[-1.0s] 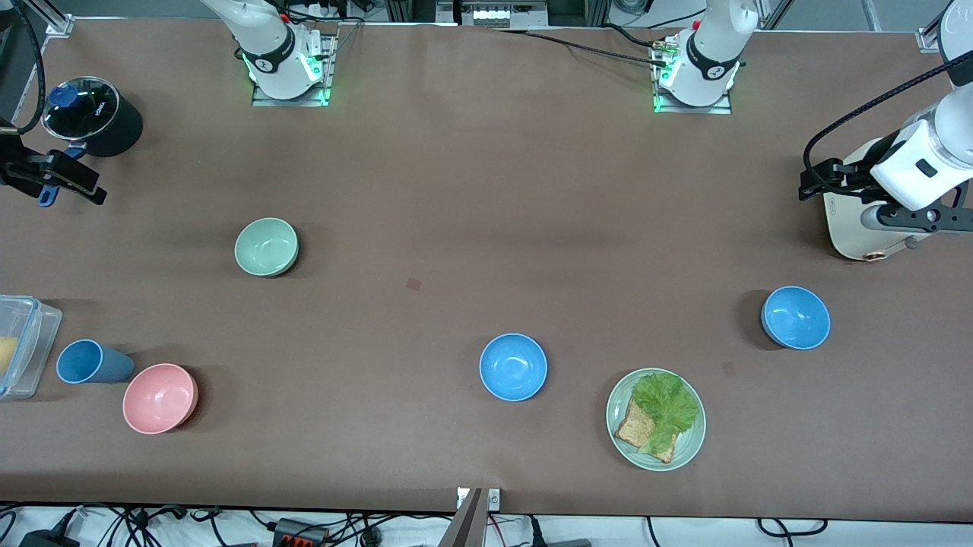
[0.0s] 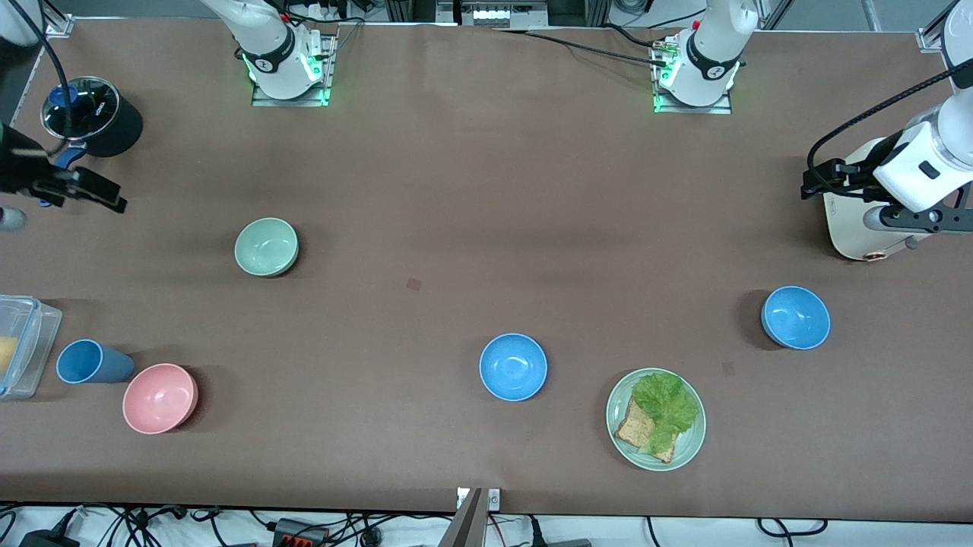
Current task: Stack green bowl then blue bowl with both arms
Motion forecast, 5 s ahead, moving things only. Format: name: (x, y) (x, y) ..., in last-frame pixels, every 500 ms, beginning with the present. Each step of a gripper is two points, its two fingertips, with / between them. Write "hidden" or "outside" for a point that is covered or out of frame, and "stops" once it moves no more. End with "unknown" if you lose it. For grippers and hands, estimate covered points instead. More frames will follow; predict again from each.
green bowl: (266, 246) (266, 246) (266, 246) (268, 246) (272, 246) (366, 252) (470, 228) (484, 229) stops
blue bowl: (795, 318) (795, 318) (795, 318) (795, 318) (795, 318) (795, 318) (786, 316) (776, 300) (738, 283) (628, 262) (552, 241)
robot's left gripper: (805, 194)/(862, 197) (841, 225)/(893, 225) (842, 284)/(888, 283) (827, 299)/(870, 299) (814, 309)/(853, 308) (806, 311)/(831, 310) (808, 313)/(813, 313) (804, 304)/(806, 304) (769, 280)/(770, 280) (653, 253)/(655, 253) (559, 228)/(561, 227)
robot's right gripper: (64, 201)/(121, 207) (122, 232)/(171, 237) (184, 245)/(227, 248) (219, 246)/(252, 248) (243, 245)/(246, 245) (331, 253)/(332, 252) (436, 228)/(437, 228) (457, 226)/(463, 226) (413, 247)/(451, 251) (264, 281)/(313, 296) (149, 284)/(201, 299)

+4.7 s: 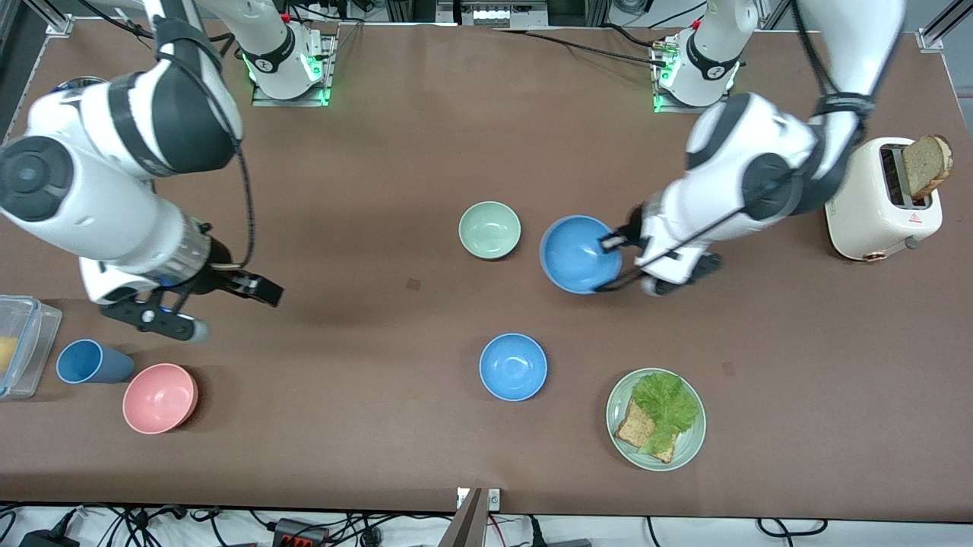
blue bowl: (581, 254) (530, 231) (487, 212) (488, 216) stops
robot's left gripper: (607, 241)/(609, 240) (530, 220)/(531, 219) (511, 199)/(513, 198) (519, 210)/(521, 210) (516, 212)/(519, 211) (523, 217)/(540, 208) (545, 228)/(565, 216) (619, 268)/(652, 257) (726, 277)/(772, 282) (808, 257)/(860, 262) (818, 219)/(876, 224)
robot's right gripper: (223, 284)/(273, 301) (77, 278)/(131, 293) (4, 257)/(65, 265) (27, 231)/(88, 238) (45, 216)/(104, 221) (47, 217)/(108, 220) (51, 215)/(111, 217) (51, 207)/(112, 209) (48, 212)/(109, 213) stops

